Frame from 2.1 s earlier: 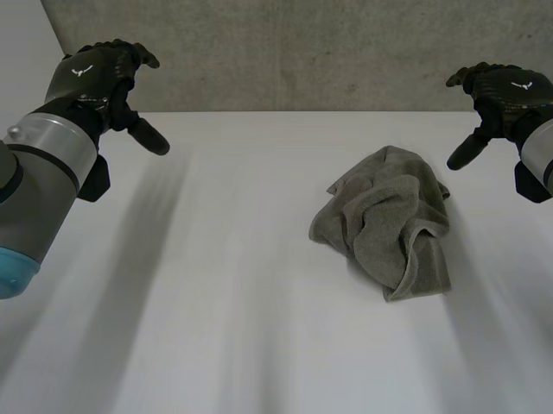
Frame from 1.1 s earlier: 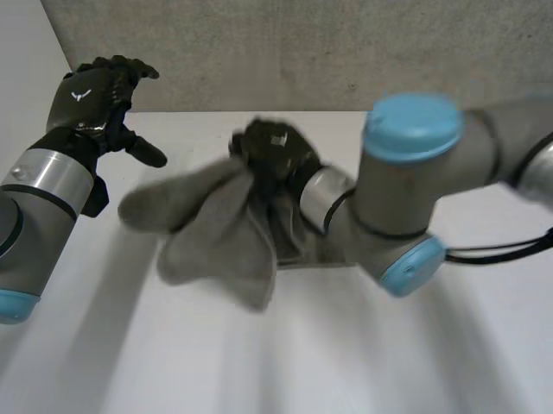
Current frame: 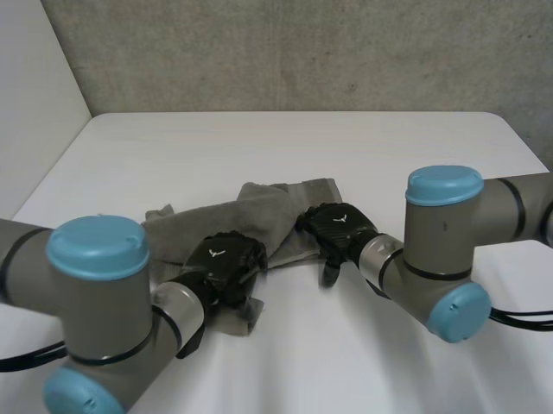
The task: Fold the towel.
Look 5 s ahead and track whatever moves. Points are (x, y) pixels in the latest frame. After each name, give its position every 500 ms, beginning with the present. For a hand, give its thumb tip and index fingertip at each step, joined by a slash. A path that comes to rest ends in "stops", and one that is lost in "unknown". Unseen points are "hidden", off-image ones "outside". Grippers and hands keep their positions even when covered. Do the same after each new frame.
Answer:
grey towel: (232, 243) (234, 236) (234, 239) (238, 229) (241, 228) (240, 239) (240, 238) (237, 233) (245, 224) (260, 225) (277, 235)
left robot hand: (243, 305)/(264, 266) (217, 273)/(223, 236) (202, 269)/(210, 241) (176, 210)/(183, 189) (148, 196)/(153, 165) (159, 255)/(168, 199) (200, 267)/(213, 220) (203, 226)/(211, 201) (197, 218)/(204, 195) (194, 219)/(200, 194) (195, 205)/(199, 179)
right robot hand: (327, 283)/(298, 227) (299, 243)/(279, 215) (296, 239)/(281, 217) (312, 192)/(293, 172) (325, 198)/(298, 162) (328, 273)/(294, 207) (329, 287)/(296, 219) (321, 283)/(293, 217) (342, 226)/(322, 186) (368, 191)/(352, 168) (382, 192)/(366, 168)

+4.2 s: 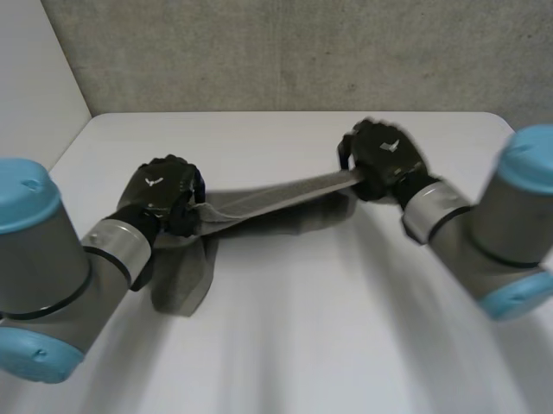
grey towel: (251, 220) (267, 229) (283, 238) (296, 232) (296, 163) (298, 205) (301, 211) (300, 218) (297, 229) (293, 239) (292, 241)
left robot hand: (194, 228)/(200, 204) (194, 214)/(200, 188) (195, 199)/(199, 173) (198, 188)/(202, 160) (213, 190)/(221, 159) (204, 250)/(214, 223) (190, 264)/(197, 239) (176, 270)/(183, 239) (162, 275)/(173, 236) (156, 286)/(172, 237) (180, 319)/(207, 256)
right robot hand: (359, 191)/(344, 167) (373, 192)/(357, 168) (387, 192)/(371, 168) (400, 191)/(385, 165) (410, 178)/(398, 150) (435, 220)/(424, 192) (450, 214)/(443, 186) (458, 207)/(450, 180) (461, 204)/(451, 179) (463, 205)/(450, 180) (459, 214)/(447, 189)

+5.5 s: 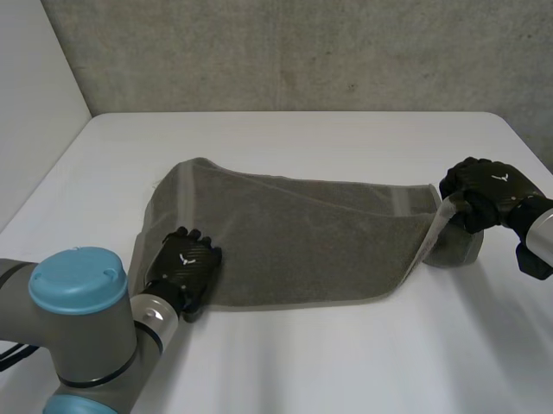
left robot hand: (191, 317)/(219, 259) (197, 301)/(219, 254) (179, 305)/(200, 248) (198, 319)/(221, 257) (199, 302)/(218, 266) (187, 266)/(202, 234) (183, 267)/(197, 234) (175, 264)/(191, 228) (157, 265)/(174, 229) (139, 265)/(156, 229) (128, 260)/(145, 226)
right robot hand: (455, 219)/(443, 195) (458, 214)/(447, 191) (451, 217)/(439, 193) (449, 224)/(435, 199) (446, 232)/(431, 208) (444, 228)/(430, 204) (432, 239)/(417, 215) (429, 247)/(413, 223) (431, 258)/(412, 234) (433, 269)/(411, 244) (437, 268)/(413, 243)

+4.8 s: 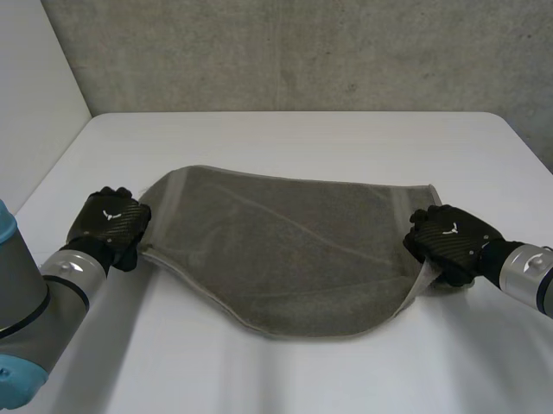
grey towel: (294, 248) (292, 244) (290, 240) (288, 230) (286, 200) (289, 191) (297, 215) stops
left robot hand: (129, 266)/(146, 229) (128, 252)/(143, 221) (127, 239)/(139, 212) (128, 226)/(139, 201) (138, 210)/(149, 181) (146, 201)/(158, 169) (154, 199)/(168, 171) (146, 204)/(160, 164) (135, 210)/(149, 155) (150, 234)/(159, 168) (161, 247)/(167, 178)
right robot hand: (435, 276)/(410, 250) (440, 257)/(418, 232) (446, 237)/(425, 214) (448, 217)/(429, 195) (436, 194)/(420, 173) (434, 182)/(419, 161) (447, 188)/(431, 165) (450, 190)/(432, 153) (451, 192)/(429, 137) (459, 232)/(435, 178) (468, 244)/(448, 210)

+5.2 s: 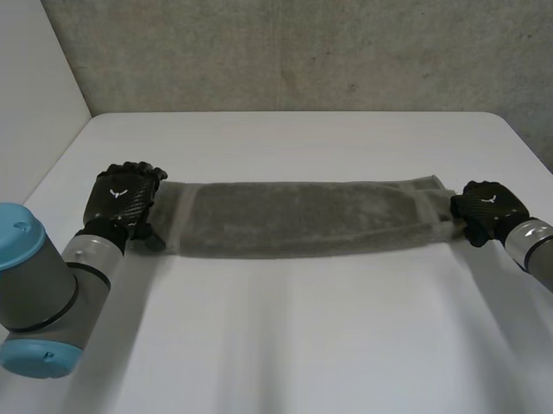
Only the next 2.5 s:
grey towel: (301, 218) (363, 226) (311, 226) (294, 230) (300, 232) (312, 236)
left robot hand: (160, 247)/(165, 177) (156, 246)/(157, 174) (153, 244)/(155, 172) (196, 229)/(203, 154) (221, 227)/(230, 150) (215, 237)/(223, 162)
right robot hand: (470, 235)/(454, 210) (524, 157)/(506, 129) (289, 194)/(266, 156) (329, 247)/(303, 201) (392, 267)/(366, 223) (407, 264)/(387, 233)

